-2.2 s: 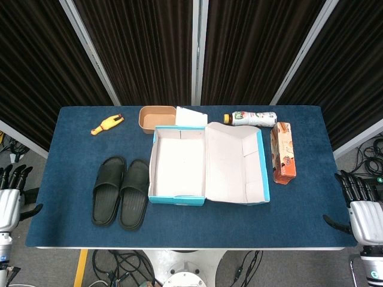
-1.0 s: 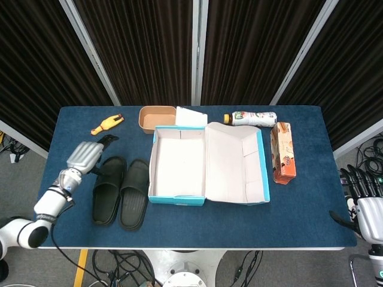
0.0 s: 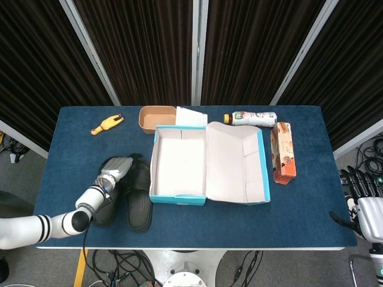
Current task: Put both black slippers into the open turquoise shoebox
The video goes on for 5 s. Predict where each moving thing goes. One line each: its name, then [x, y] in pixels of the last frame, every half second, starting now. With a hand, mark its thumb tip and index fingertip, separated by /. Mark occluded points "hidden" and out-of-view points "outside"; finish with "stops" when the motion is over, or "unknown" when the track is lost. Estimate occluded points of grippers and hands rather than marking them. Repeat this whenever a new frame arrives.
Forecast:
black slipper: [139, 196] [139, 196] [138, 196] [137, 192] [126, 183] [141, 169] [166, 158] [187, 155] [191, 159] [193, 167] [191, 170]
left robot hand: [135, 182]/[143, 157] [136, 183]/[144, 159] [138, 184]/[146, 161] [134, 180]/[141, 162] [119, 172]/[124, 155] [133, 160]/[136, 142] [159, 151]/[161, 132] [180, 149]/[182, 130] [183, 155]/[184, 135] [185, 164]/[186, 143] [183, 168]/[185, 140]
right robot hand: [330, 212]/[341, 170] [330, 212]/[342, 170] [331, 212]/[342, 170] [331, 212]/[343, 170] [331, 212]/[342, 170] [335, 209]/[347, 167] [340, 207]/[353, 164] [342, 208]/[357, 165] stops

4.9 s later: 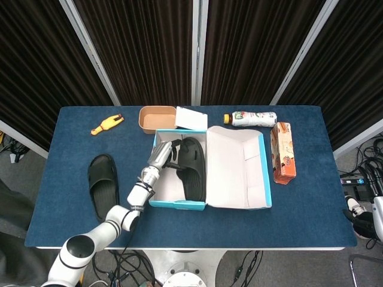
black slipper: [191, 170] [189, 169] [186, 169] [184, 172] stops
black slipper: [104, 188] [104, 188] [104, 188] [104, 188] [105, 188] [105, 189] [106, 177] [142, 154] [172, 160] [171, 164] [169, 166]
left robot hand: [183, 168]/[184, 145] [182, 166]/[185, 129] [165, 162]/[168, 122] [139, 158]/[141, 116] [98, 179]/[105, 155] [98, 181]/[102, 163] [96, 172]/[95, 151] [129, 152]/[131, 127] [162, 157]/[165, 133] [162, 162]/[165, 137] [160, 164]/[164, 141]
right robot hand: [344, 210]/[358, 167] [344, 210]/[358, 167] [342, 209]/[356, 167] [339, 208]/[352, 166] [333, 207]/[345, 165] [335, 208]/[347, 166] [335, 207]/[348, 165] [337, 207]/[350, 165] stops

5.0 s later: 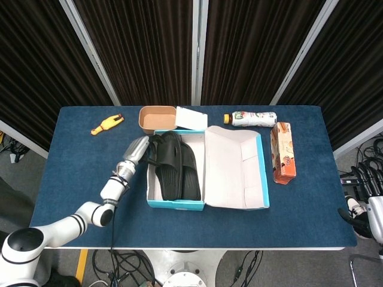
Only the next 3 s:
left robot hand: [160, 164]/[164, 141] [163, 171]/[163, 144] [154, 173]/[163, 137] [175, 162]/[169, 127] [179, 165]/[174, 142] [174, 161]/[165, 131] [99, 160]/[97, 130]
right robot hand: [338, 209]/[351, 167] [339, 210]/[352, 167] [341, 210]/[354, 169] [341, 210]/[354, 169] [341, 210]/[354, 169] [342, 211]/[357, 170] [341, 214]/[354, 176]

